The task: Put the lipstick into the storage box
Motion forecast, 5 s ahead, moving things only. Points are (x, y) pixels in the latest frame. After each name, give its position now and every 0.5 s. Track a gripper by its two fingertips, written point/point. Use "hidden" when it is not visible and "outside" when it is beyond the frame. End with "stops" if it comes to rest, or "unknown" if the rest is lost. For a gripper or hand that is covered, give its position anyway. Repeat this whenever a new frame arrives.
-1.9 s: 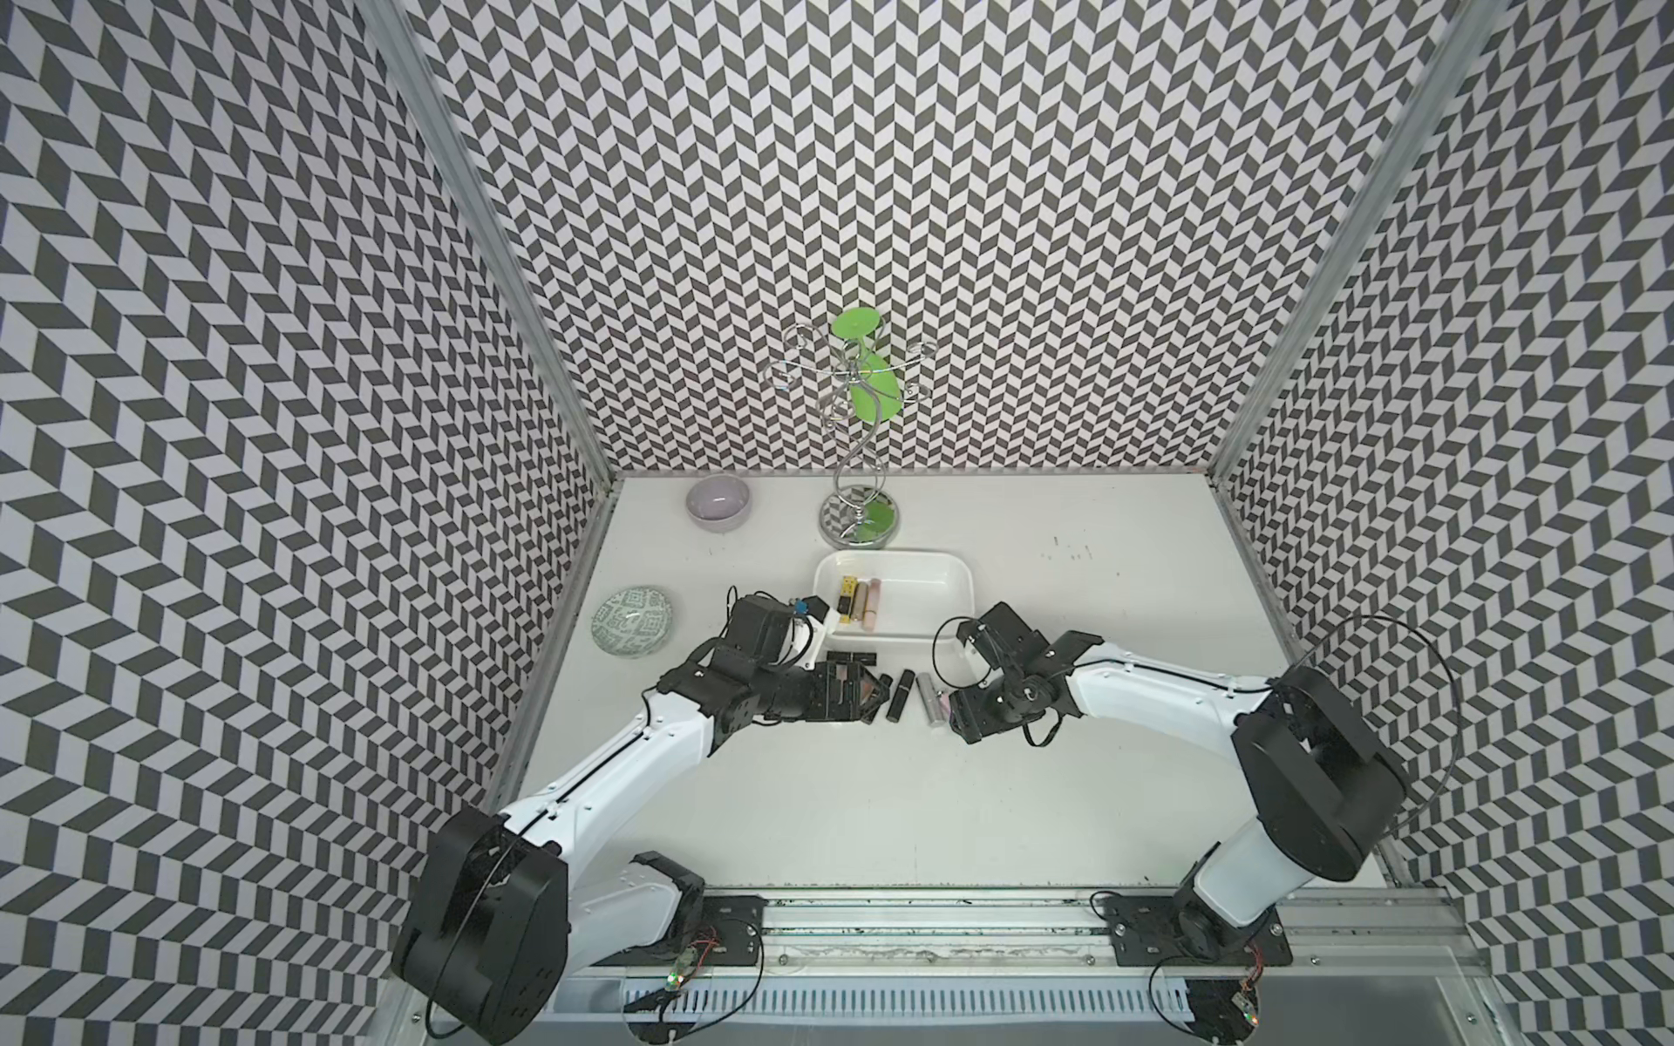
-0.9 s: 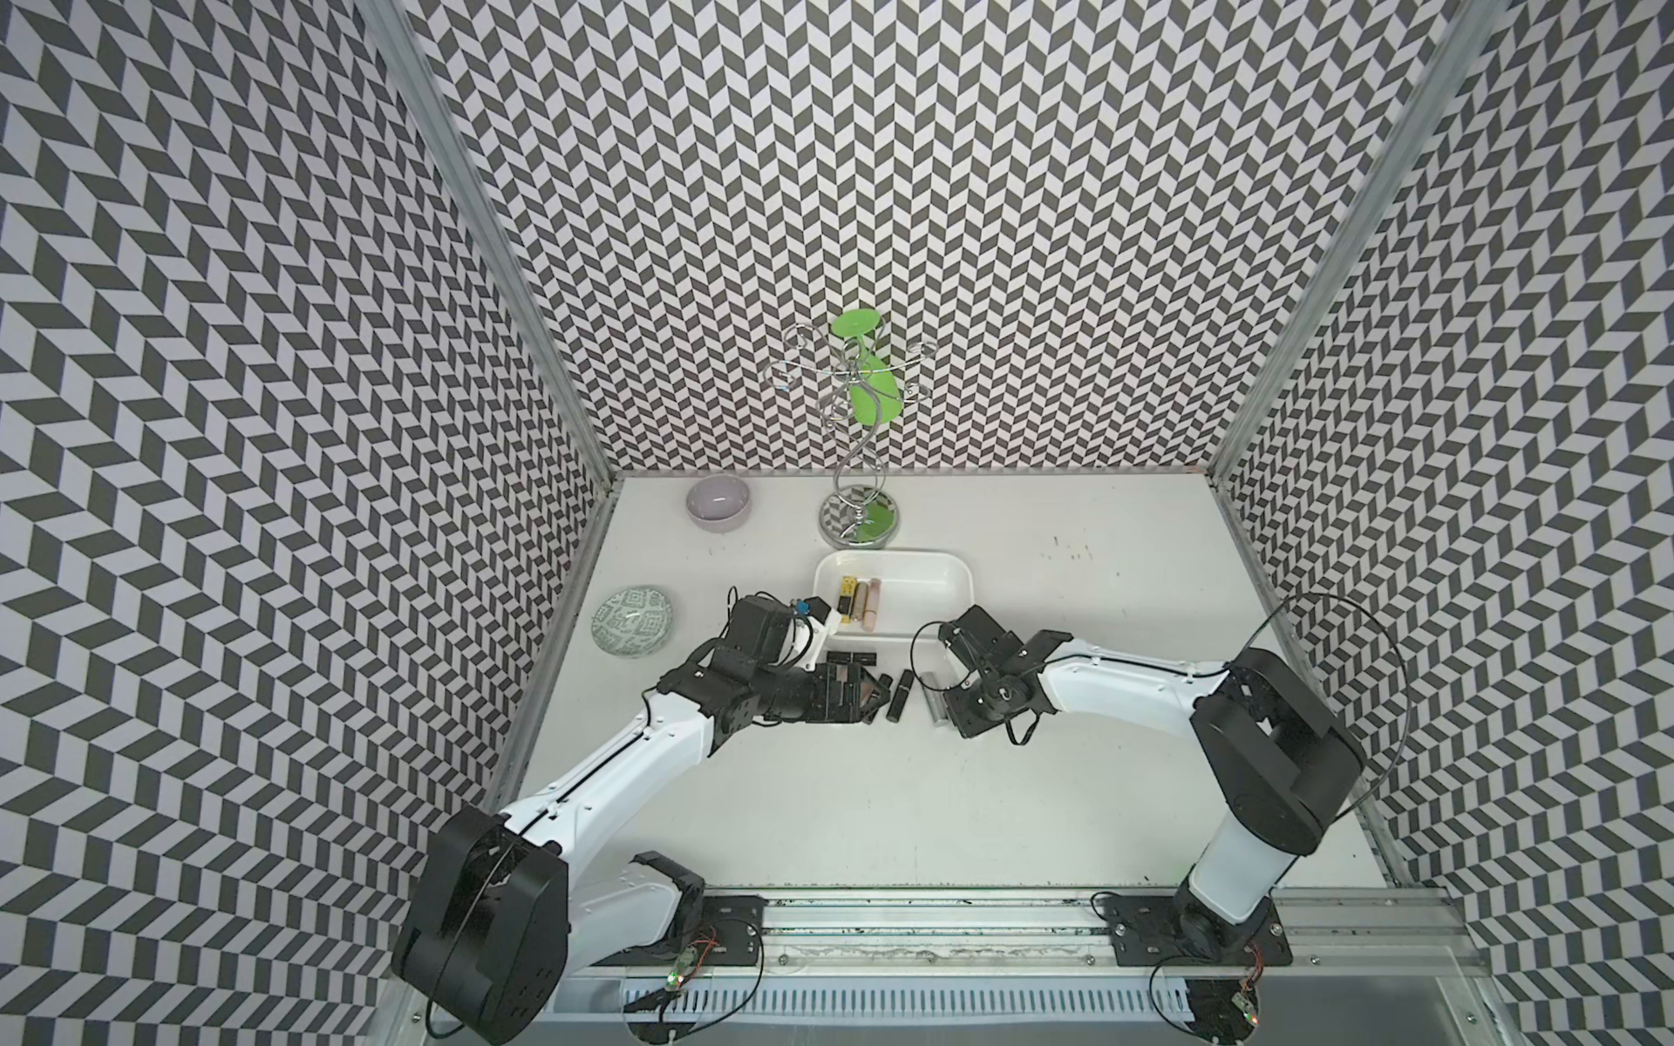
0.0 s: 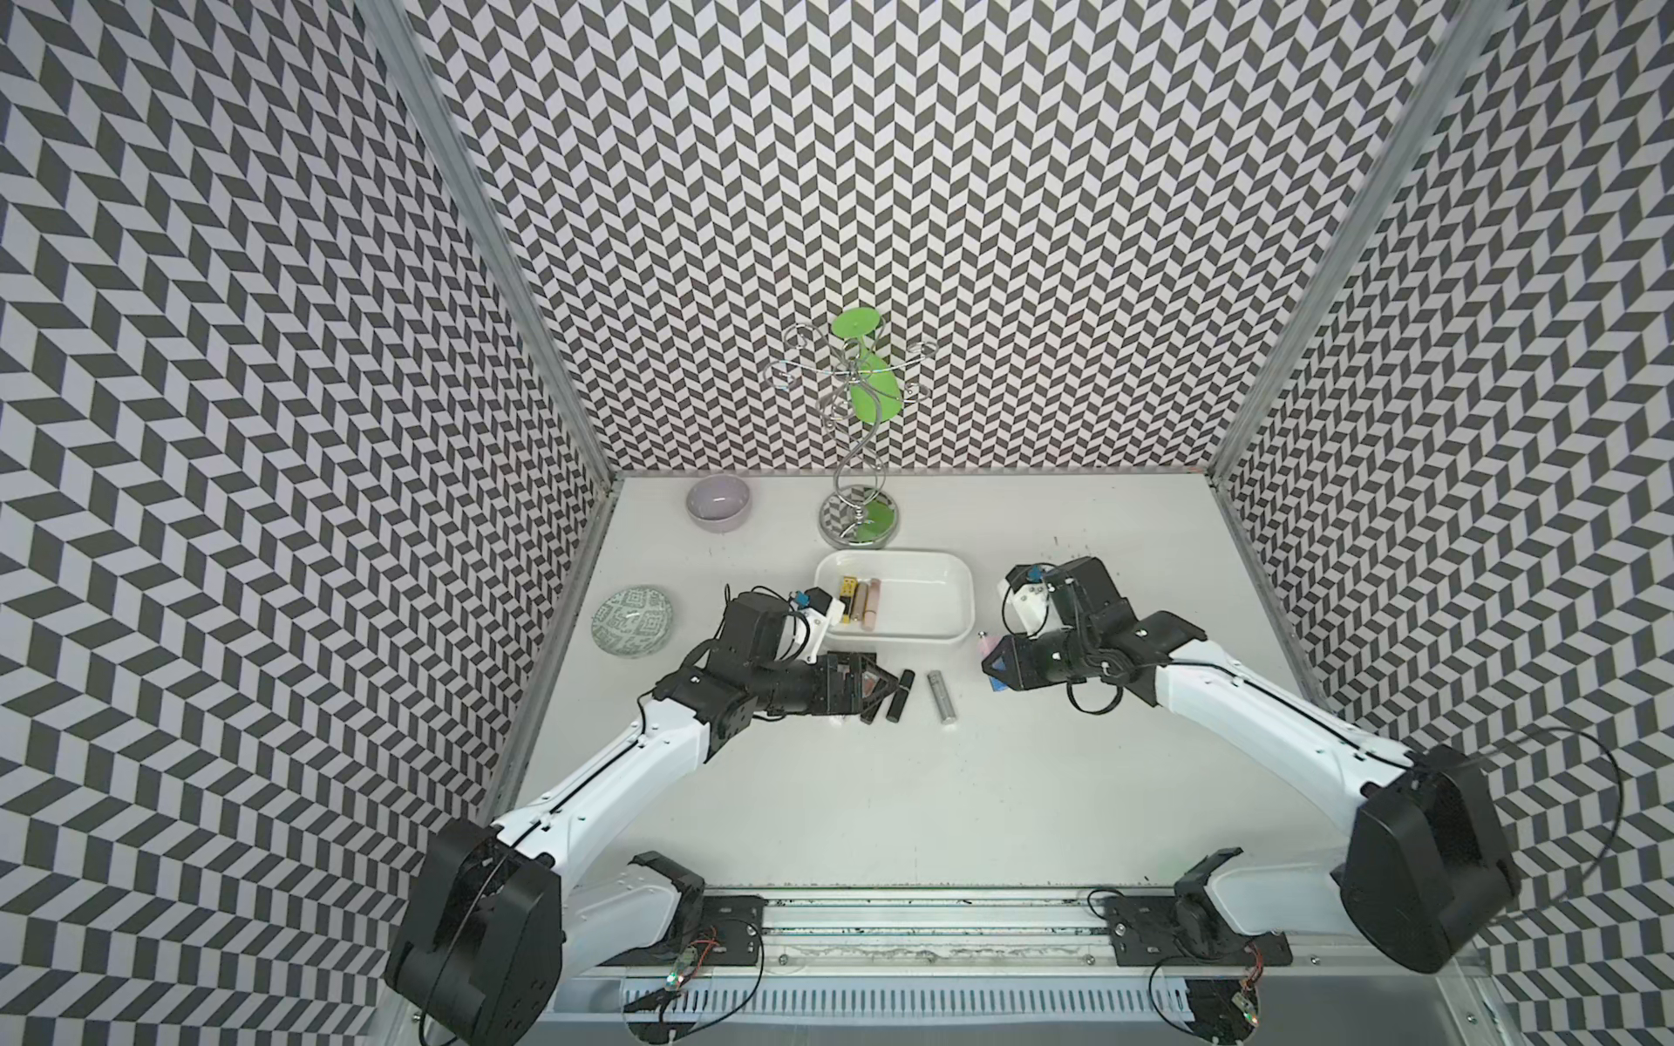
pink and blue lipstick: (991, 664) (959, 627) (937, 601) (923, 586) (919, 586) (911, 595) (904, 599) (900, 581) (901, 594) (891, 598) (884, 601)
robot's left gripper: (853, 688)/(897, 685) (875, 648)/(906, 652) (896, 612)/(915, 619) (910, 581)/(925, 587) (911, 578)/(921, 581) (915, 578)/(920, 580) (917, 579)/(921, 581) (901, 549)/(911, 548) (909, 583)/(922, 586) (891, 597)/(903, 600) (888, 590)/(900, 594)
robot's right gripper: (984, 668)/(996, 666) (951, 631)/(957, 630) (937, 606)/(939, 606) (917, 589)/(917, 590) (912, 592)/(911, 592) (901, 606)/(899, 605) (901, 604)/(896, 603) (941, 570)/(959, 570) (967, 606)/(1001, 600) (971, 624)/(1007, 615) (970, 629)/(1006, 619)

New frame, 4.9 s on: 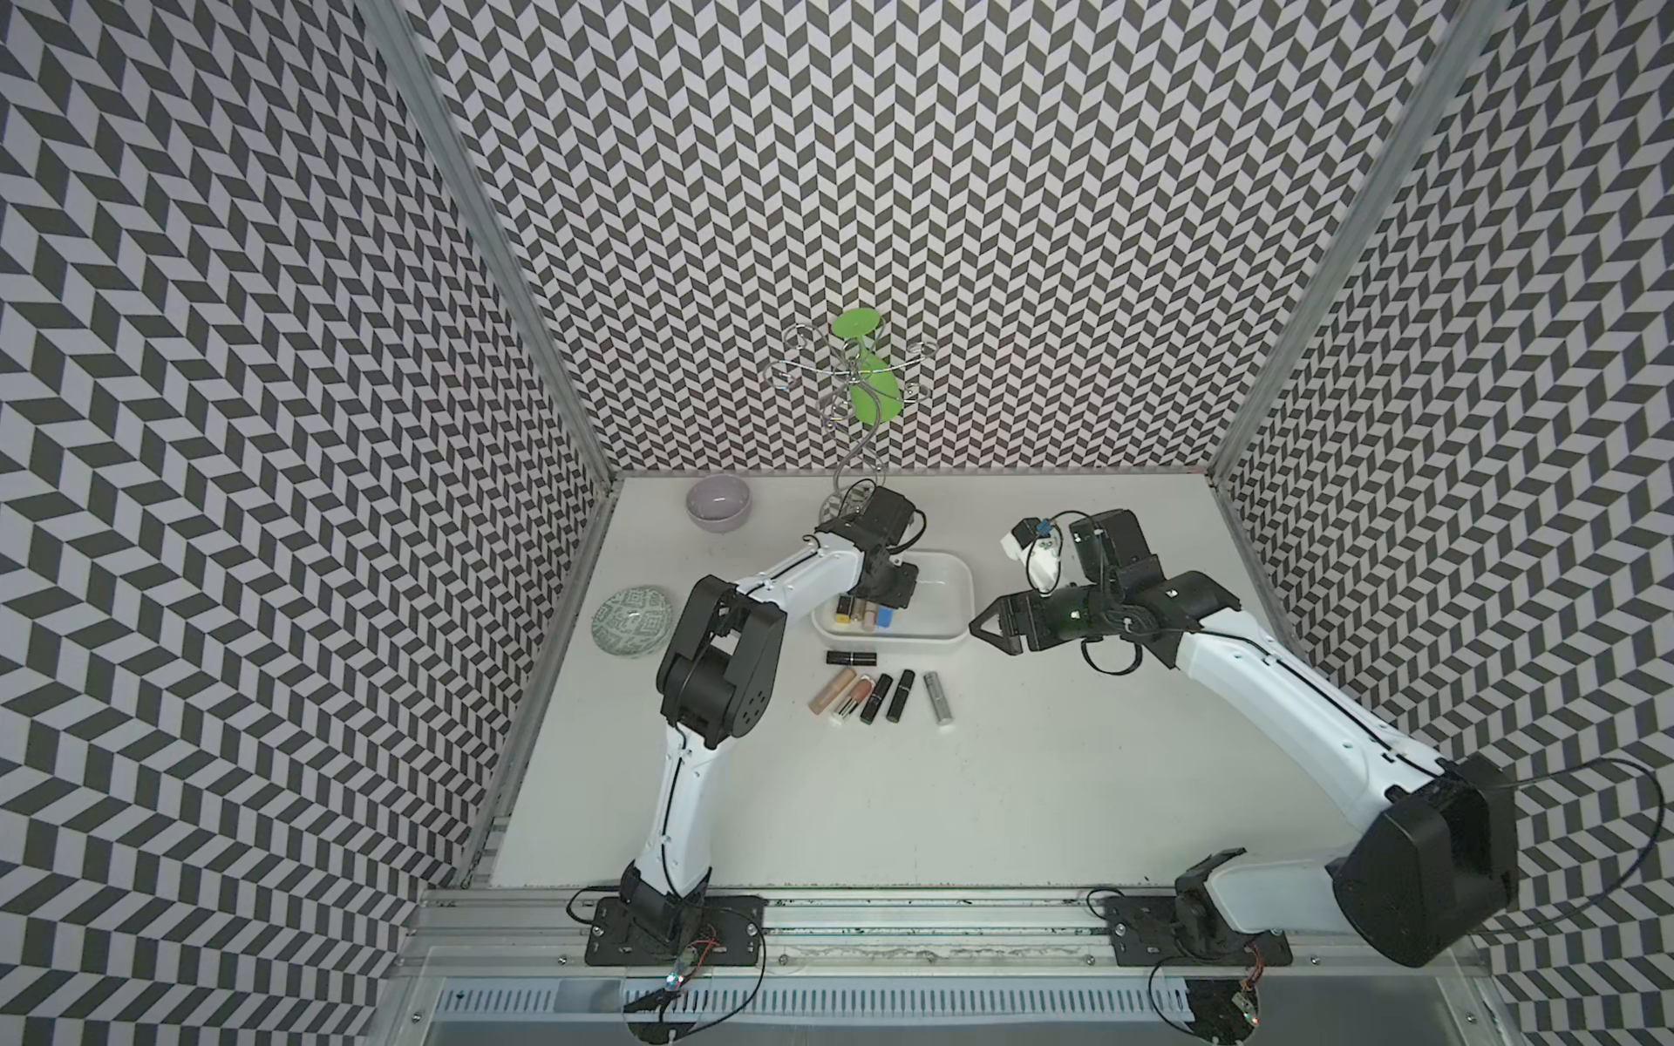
silver lipstick: (939, 698) (939, 698) (939, 698) (939, 698) (939, 698) (939, 698) (939, 698) (937, 697) (923, 689) (921, 630) (926, 584)
robot's left gripper: (889, 591)/(901, 594) (879, 588)/(895, 592) (879, 588)/(897, 592) (858, 585)/(883, 586) (847, 660)/(871, 658) (845, 682)/(869, 678) (834, 692)/(859, 687) (831, 691)/(855, 685) (832, 684)/(855, 678) (836, 666)/(858, 660) (840, 668)/(863, 663)
robot's right gripper: (970, 629)/(1006, 619) (972, 635)/(1008, 626) (974, 643)/(1010, 633) (944, 687)/(981, 675) (927, 707)/(967, 694) (927, 700)/(957, 690) (922, 695)/(944, 688) (924, 689)/(938, 684) (909, 689)/(923, 685) (901, 609)/(912, 610) (914, 566)/(924, 569)

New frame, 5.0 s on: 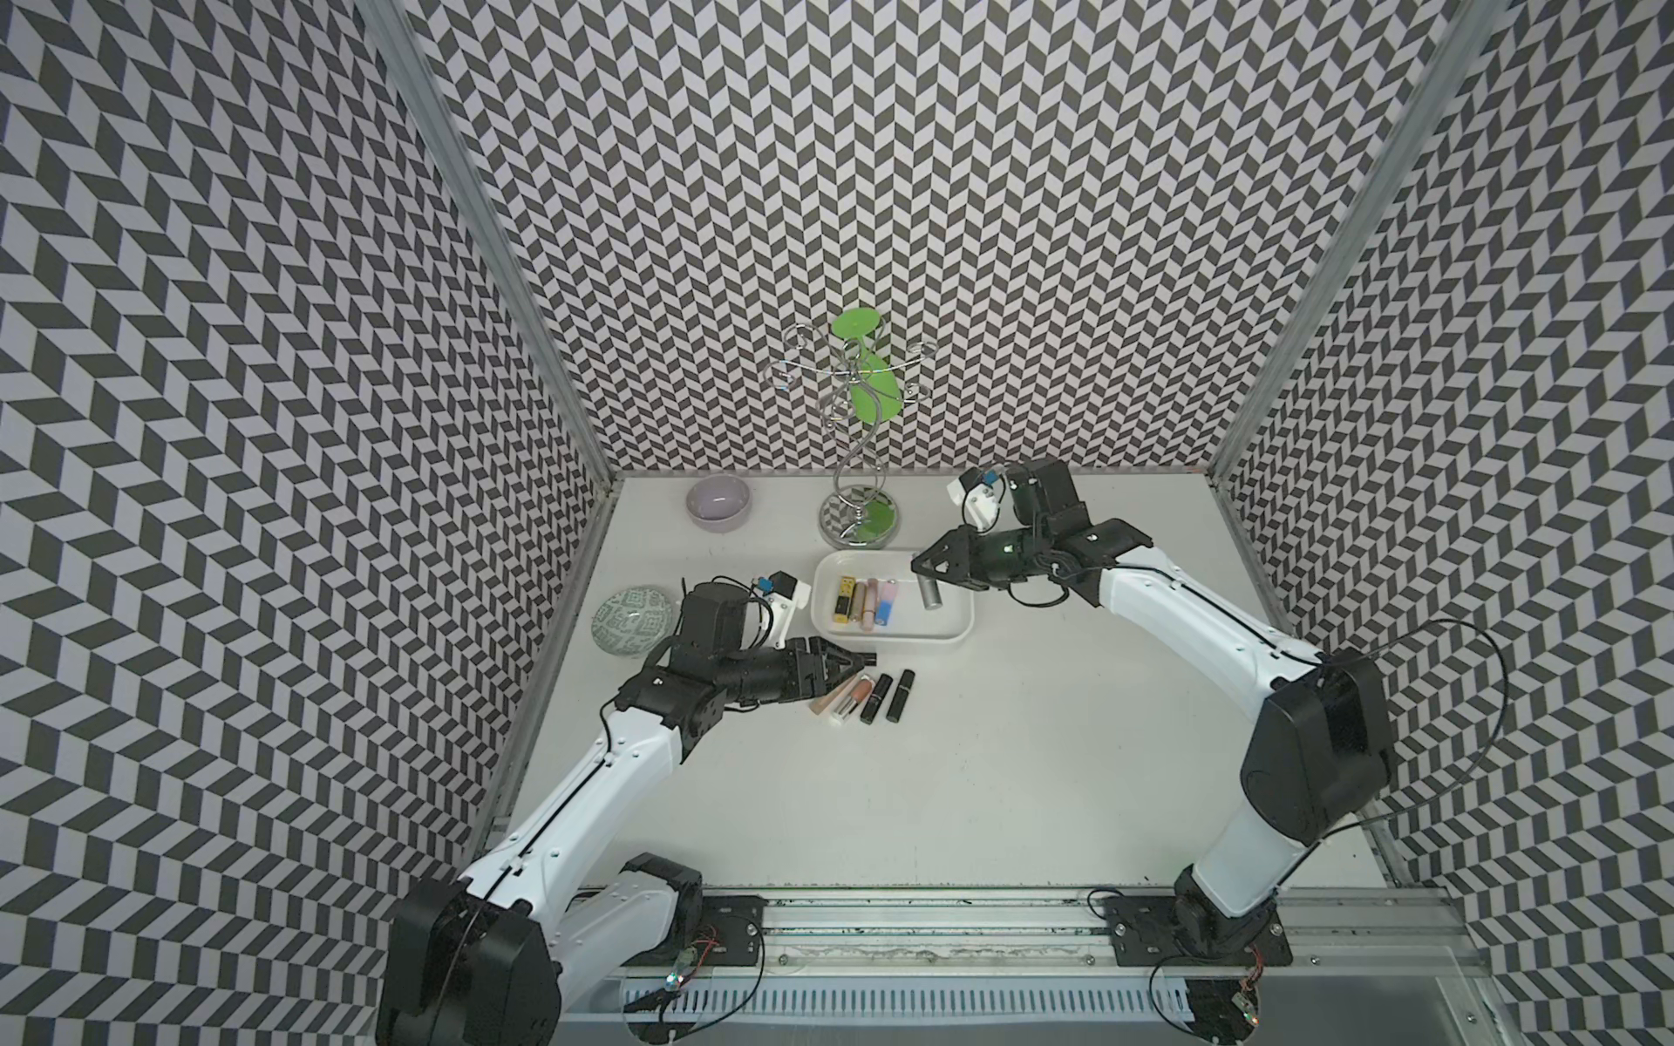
robot's left gripper: (840, 669)/(863, 663) (840, 676)/(865, 670) (840, 678)/(865, 672) (840, 684)/(868, 678) (837, 686)/(866, 681) (836, 684)/(865, 680) (825, 672)/(858, 670) (867, 703)/(902, 714) (895, 698)/(921, 710) stops
robot's right gripper: (915, 565)/(925, 568) (919, 565)/(929, 570) (912, 572)/(923, 577) (900, 582)/(911, 587) (893, 583)/(908, 590) (893, 575)/(912, 584) (916, 589)/(946, 594) (968, 653)/(1003, 660) (1002, 648)/(1038, 657) (1012, 645)/(1048, 653) (1021, 646)/(1055, 655)

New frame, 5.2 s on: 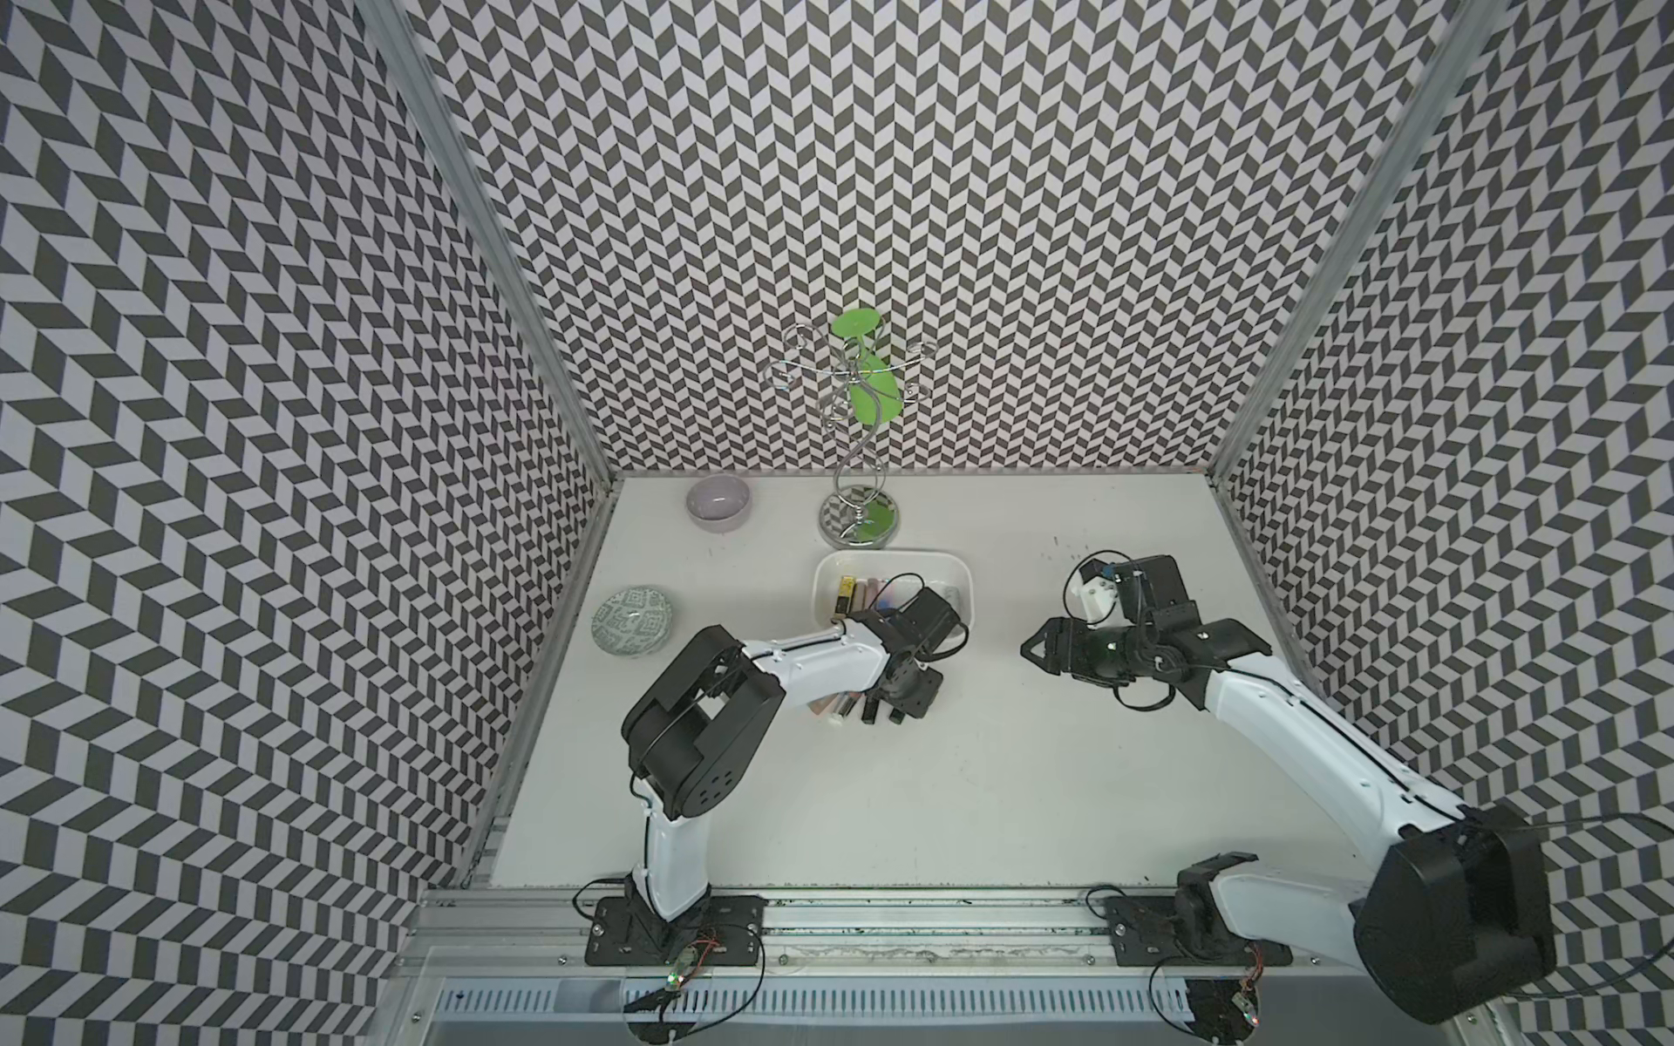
black lipstick: (900, 696) (900, 693) (900, 604) (905, 612) (909, 598) (910, 593) (907, 590) (908, 587) (923, 579) stops
robot's left gripper: (897, 685)/(920, 698) (904, 687)/(915, 693) (903, 597)/(914, 597) (913, 599)/(918, 599) (919, 583)/(922, 582) (919, 585)/(921, 584) (917, 582)/(920, 582) (916, 581)/(919, 580) (904, 582)/(924, 578) (829, 584)/(876, 574) (798, 657)/(852, 645)
robot's right gripper: (1022, 650)/(1056, 660) (1023, 649)/(1056, 658) (993, 612)/(1011, 619) (979, 583)/(981, 586) (929, 634)/(927, 630) (905, 636)/(908, 634) (897, 622)/(900, 622) (889, 617)/(892, 618) (889, 612)/(893, 612) (926, 589)/(935, 590) (913, 606)/(925, 606)

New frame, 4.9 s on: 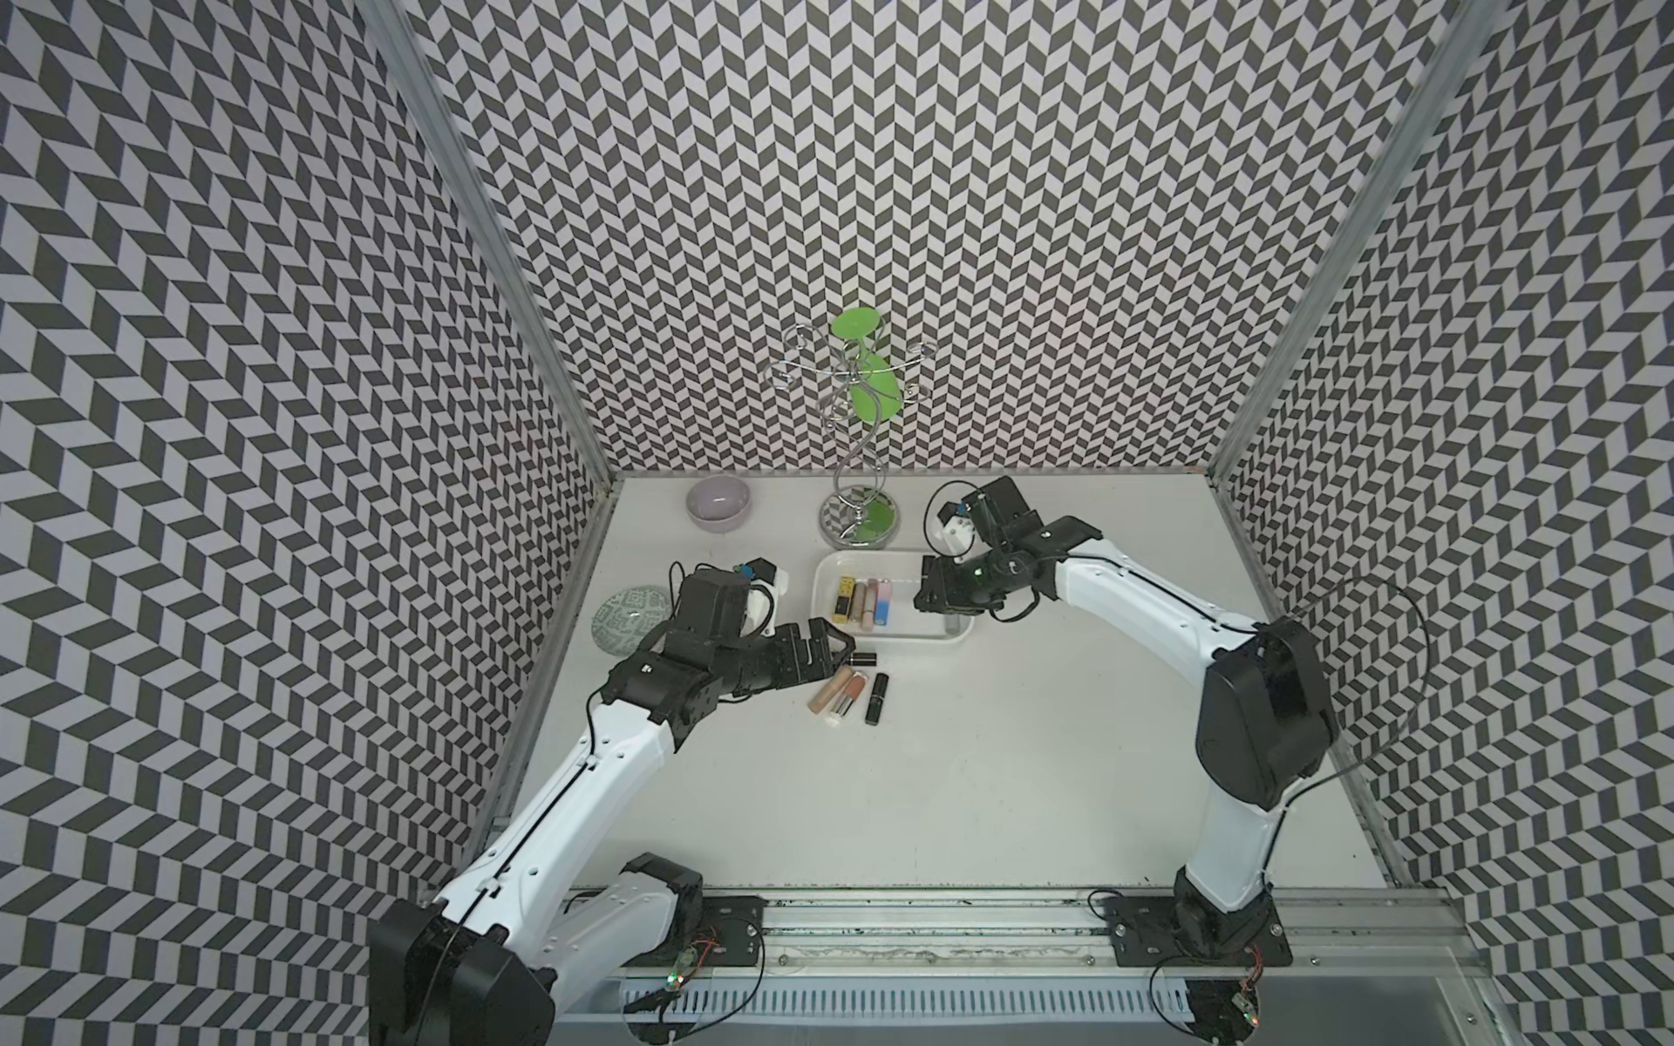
black lipstick: (929, 581) (911, 590) (904, 597) (899, 602) (895, 606) (895, 607) (895, 607) (895, 607) hidden hidden hidden
robot's left gripper: (800, 658)/(853, 644) (790, 666)/(846, 655) (788, 669)/(844, 658) (786, 671)/(843, 661) (787, 673)/(843, 662) (795, 679)/(849, 668) (840, 709)/(899, 713) (869, 698)/(920, 712) (868, 692)/(913, 706) (873, 691)/(911, 704) (881, 684)/(897, 690)
robot's right gripper: (917, 602)/(928, 603) (902, 611)/(913, 612) (894, 613)/(905, 614) (892, 616)/(905, 617) (891, 614)/(910, 616) (900, 587)/(920, 588) (944, 631)/(965, 631) (982, 640)/(1005, 641) (995, 642)/(1018, 642) (1006, 644)/(1028, 644) (1009, 641)/(1032, 641)

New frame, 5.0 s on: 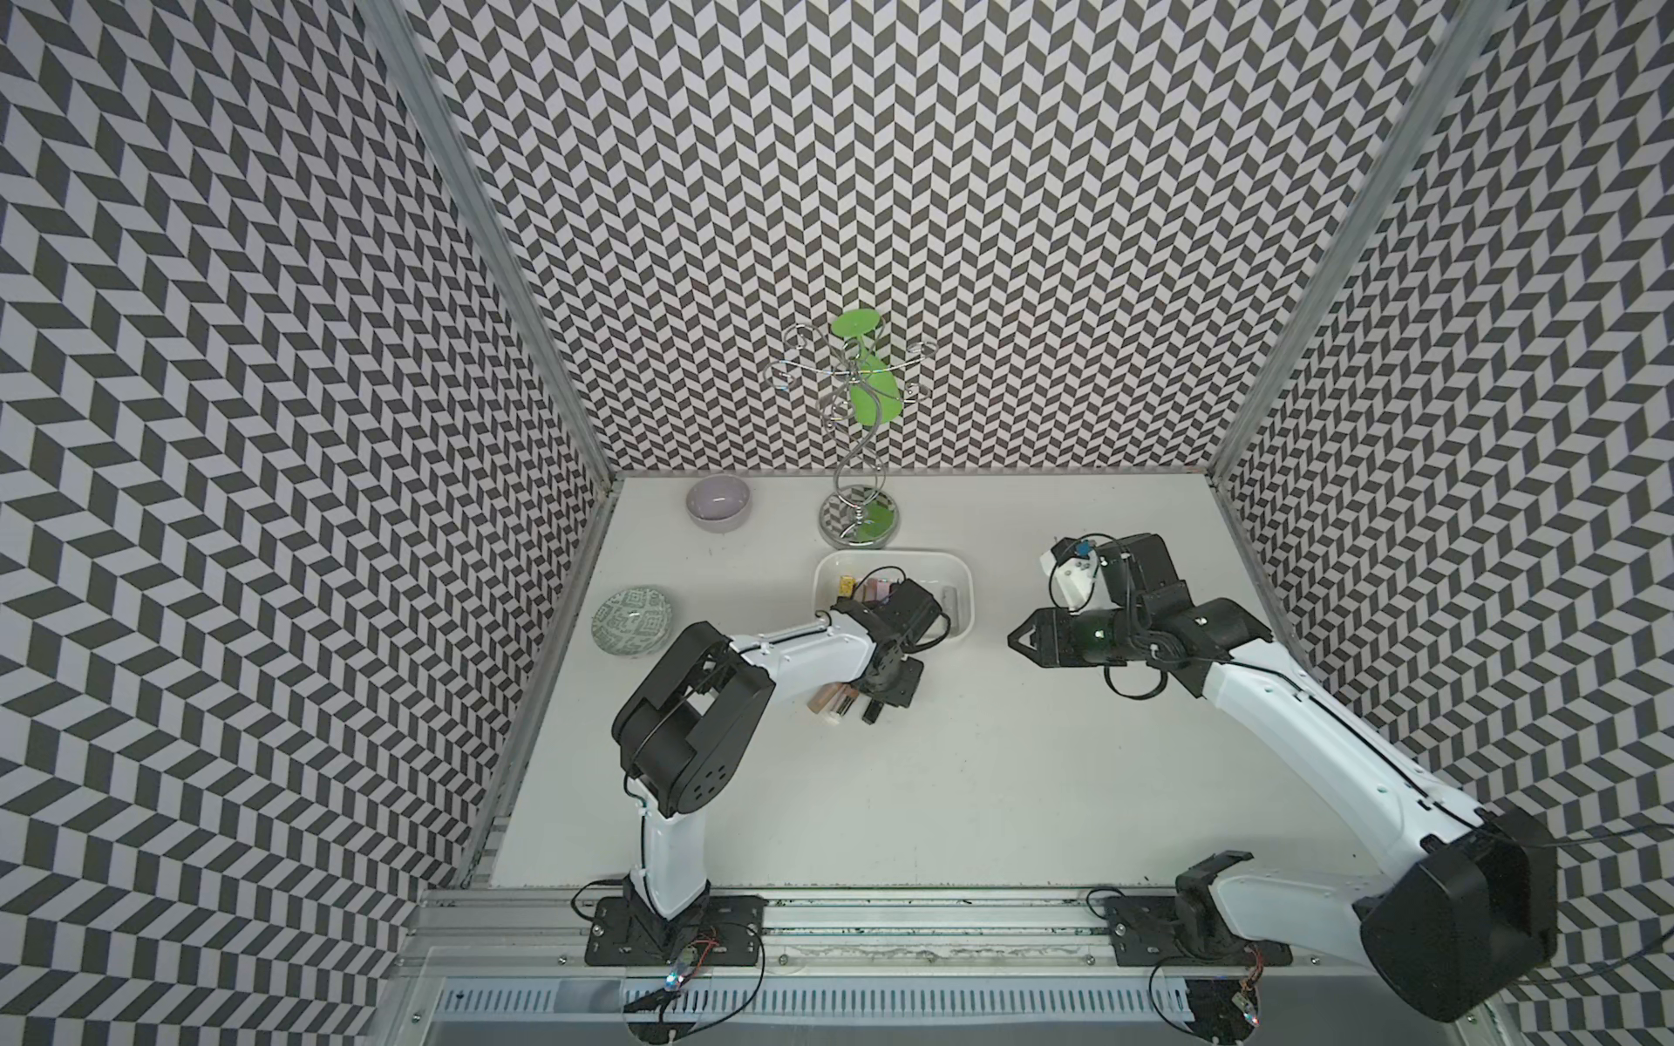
black lipstick: (876, 698) (880, 698) (892, 644) (907, 598) (916, 584) (916, 577) stops
robot's left gripper: (881, 684)/(897, 690) (881, 683)/(894, 688) (901, 621)/(914, 622) (914, 578)/(923, 576) (925, 556)/(930, 553) (928, 551)/(932, 548) (927, 550)/(931, 548) (927, 550)/(930, 548) (925, 548)/(930, 546) (909, 544)/(931, 534) (817, 582)/(865, 565)
robot's right gripper: (1009, 641)/(1032, 641) (1008, 636)/(1029, 636) (1009, 598)/(1029, 600) (993, 582)/(1002, 586) (965, 607)/(963, 606) (927, 606)/(925, 605) (910, 600)/(908, 599) (902, 588)/(904, 589) (892, 581)/(893, 582) (895, 581)/(897, 581) (908, 557)/(918, 558)

